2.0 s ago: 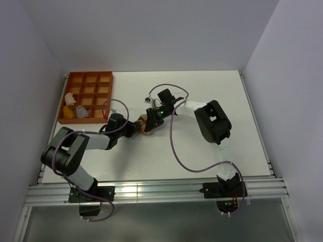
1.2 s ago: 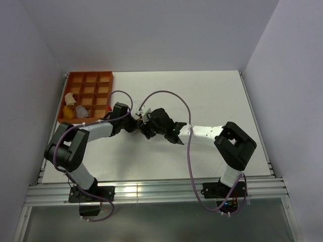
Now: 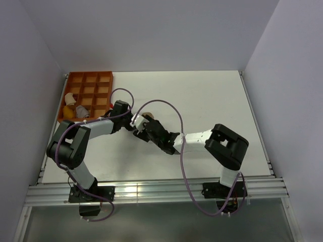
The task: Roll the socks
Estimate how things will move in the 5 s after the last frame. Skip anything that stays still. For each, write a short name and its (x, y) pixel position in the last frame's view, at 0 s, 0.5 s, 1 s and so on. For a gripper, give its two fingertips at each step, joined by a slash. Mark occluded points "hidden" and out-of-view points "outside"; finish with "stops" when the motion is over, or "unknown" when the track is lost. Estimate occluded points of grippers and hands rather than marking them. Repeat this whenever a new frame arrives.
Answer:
brown patterned sock: (145, 121) (144, 121) (144, 121) (142, 122) (139, 124) (136, 126) (136, 128) (136, 131) (137, 131) (138, 130) (139, 129)
robot's left gripper: (142, 125)/(142, 125) (142, 125)/(142, 125) (142, 124)/(142, 124) (132, 132)/(139, 123) (124, 133)/(130, 124) (130, 131)/(136, 123) (127, 133)/(134, 125) (130, 134)/(135, 126) (132, 131)/(138, 122) (132, 131)/(139, 122) (134, 130)/(139, 123)
robot's right gripper: (142, 130)/(148, 121) (143, 133)/(148, 124) (145, 128)/(145, 127) (142, 128)/(143, 127) (140, 129)/(140, 128) (138, 130)/(139, 129) (138, 132)/(139, 132) (137, 134)/(138, 134) (138, 133)/(139, 133) stops

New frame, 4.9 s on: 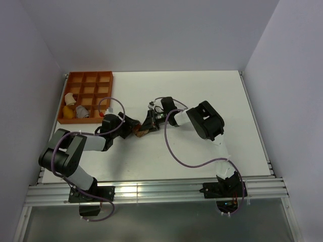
brown patterned sock: (139, 130) (140, 128) (142, 127) (138, 125) (122, 116) hidden hidden hidden (104, 113) stops
robot's left gripper: (133, 130)/(139, 123) (136, 128)/(142, 122) (138, 127)/(141, 124) (137, 126)/(141, 123) (119, 111)/(123, 108) (86, 101)/(91, 98) (87, 106)/(91, 103) (95, 108)/(99, 105) (98, 109)/(103, 106) (101, 111)/(106, 108) (102, 113)/(106, 110)
robot's right gripper: (139, 131)/(139, 132) (141, 131)/(141, 131) (141, 130)/(142, 131) (156, 121)/(164, 122) (167, 117)/(175, 117) (167, 120)/(175, 119) stops

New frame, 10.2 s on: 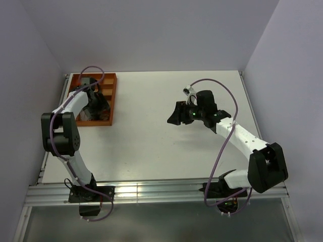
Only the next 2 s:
robot's left gripper: (96, 117)/(107, 111) (89, 107)/(101, 98) (50, 94)/(68, 80) (8, 118)/(27, 100) (3, 128)/(20, 109)
robot's right gripper: (168, 121)/(175, 119) (174, 116)/(183, 115) (214, 94)/(233, 96) (261, 107)/(281, 114) (256, 108)/(278, 113)

